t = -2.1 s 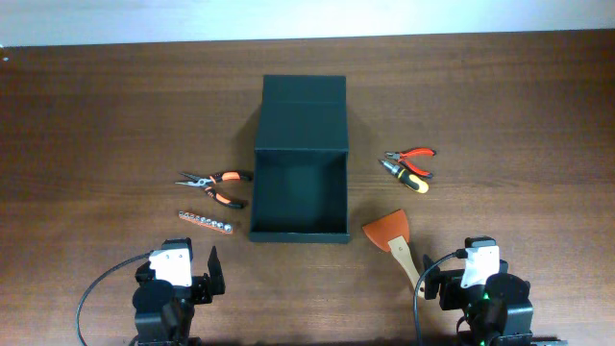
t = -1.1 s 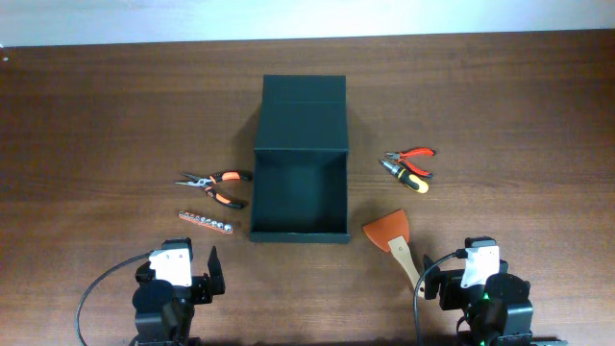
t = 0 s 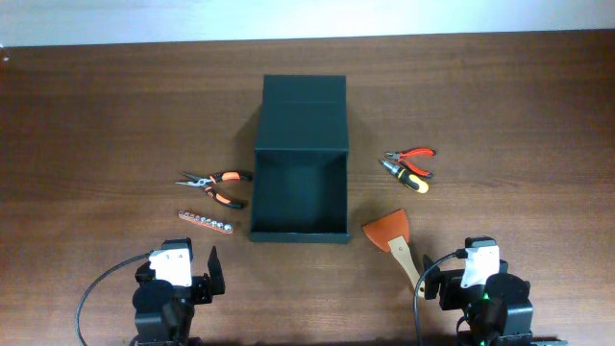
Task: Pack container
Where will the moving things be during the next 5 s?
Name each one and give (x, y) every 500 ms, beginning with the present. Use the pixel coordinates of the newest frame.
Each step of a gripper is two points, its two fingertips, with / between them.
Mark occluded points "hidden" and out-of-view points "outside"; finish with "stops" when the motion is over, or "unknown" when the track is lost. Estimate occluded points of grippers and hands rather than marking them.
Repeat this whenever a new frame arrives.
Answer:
orange scraper with wooden handle: (397, 248) (397, 248) (397, 248) (397, 248) (397, 248) (397, 248) (397, 248) (397, 248) (398, 246) (398, 243) (389, 230)
robot's right gripper: (426, 258)/(473, 254) (426, 259)/(473, 254) (426, 227)/(475, 220) (423, 217)/(473, 213) (401, 224)/(444, 226) (388, 240)/(430, 236) (387, 268)/(431, 260) (393, 275)/(423, 271) (405, 274)/(409, 274) (408, 277)/(411, 277) (404, 254)/(407, 254)

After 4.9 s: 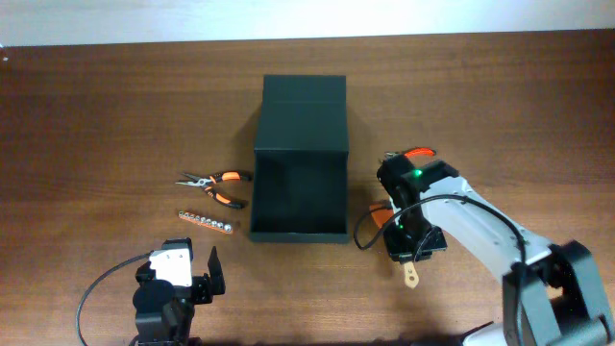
orange scraper with wooden handle: (398, 235) (366, 218) (334, 201) (302, 184) (300, 188) (307, 192) stops
robot's right gripper: (405, 262)/(407, 262) (398, 225)/(400, 224) (337, 201)/(339, 200) (319, 201)/(321, 200) (320, 205)/(322, 202) (315, 210)/(329, 196) (351, 180)/(397, 150) (401, 165)/(444, 145) (392, 184)/(427, 168) (393, 190)/(426, 178) (392, 187)/(421, 177)

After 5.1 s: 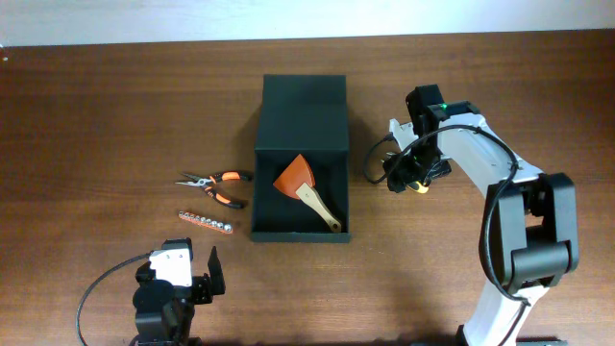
yellow and black screwdriver: (405, 177) (404, 176) (403, 179) (406, 162) hidden hidden hidden hidden (306, 233) stops
robot's right gripper: (392, 188)/(420, 178) (397, 192)/(413, 187) (403, 196)/(411, 194) (405, 178)/(414, 175) (354, 184)/(361, 179) (310, 205)/(315, 198) (316, 230)/(326, 218) (309, 230)/(327, 209) (359, 147)/(402, 116) (429, 134)/(471, 113) (410, 161)/(442, 144)

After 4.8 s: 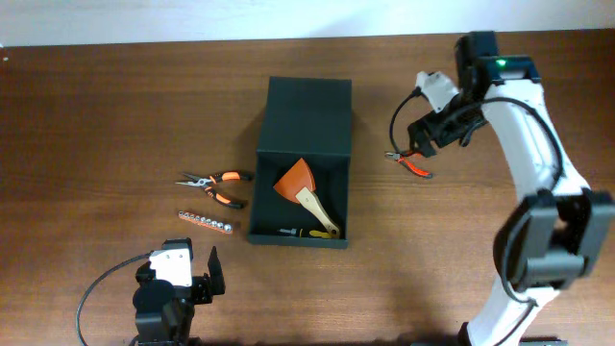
robot's right gripper: (413, 149)/(448, 129) (408, 168)/(440, 153) (399, 177)/(428, 163) (405, 180)/(422, 172) (412, 178)/(416, 177) (405, 183)/(406, 183) (407, 172)/(408, 172) (354, 189)/(354, 189) (302, 201)/(303, 200) (304, 225)/(311, 217) (295, 236)/(319, 202)

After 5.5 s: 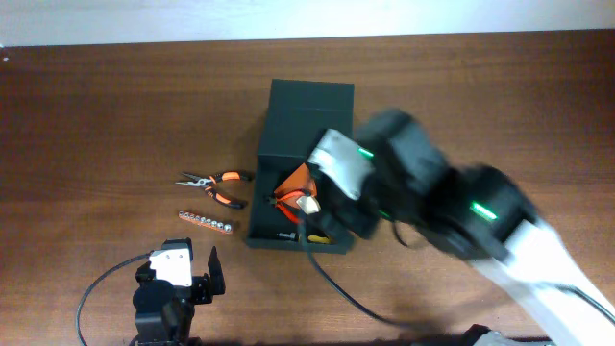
robot's left gripper: (162, 254)/(211, 249) (162, 254)/(211, 249) (162, 254)/(211, 249) (162, 254)/(211, 249) (162, 254)/(211, 249) (162, 254)/(211, 249) (164, 239)/(215, 237) (166, 225)/(200, 194) (176, 225)/(200, 183) (191, 239)/(212, 199) (196, 245)/(214, 208)
robot's right gripper: (313, 218)/(344, 168) (372, 275)/(406, 222) (380, 280)/(415, 229) (422, 253)/(472, 224) (442, 253)/(496, 235) stops

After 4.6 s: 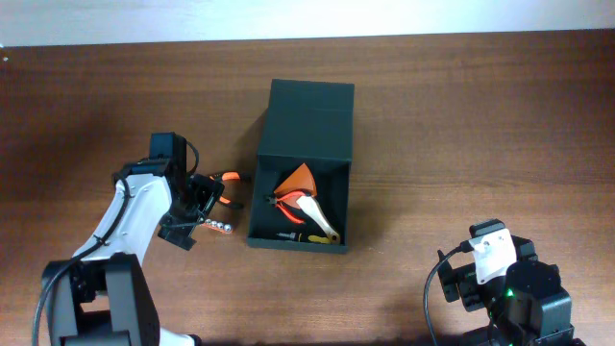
orange rail of metal sockets: (206, 222) (206, 222) (205, 223) (204, 223) (209, 219) (245, 208) (281, 197) (302, 194) (299, 204) (296, 209) (293, 215)
robot's left gripper: (192, 238)/(212, 199) (197, 245)/(214, 208) (203, 238)/(211, 220) (209, 231)/(211, 226) (207, 220)/(209, 215) (236, 188)/(239, 183) (307, 184)/(311, 179) (307, 202)/(310, 197) (302, 215)/(309, 200) (263, 208)/(280, 167) (202, 228)/(212, 181)

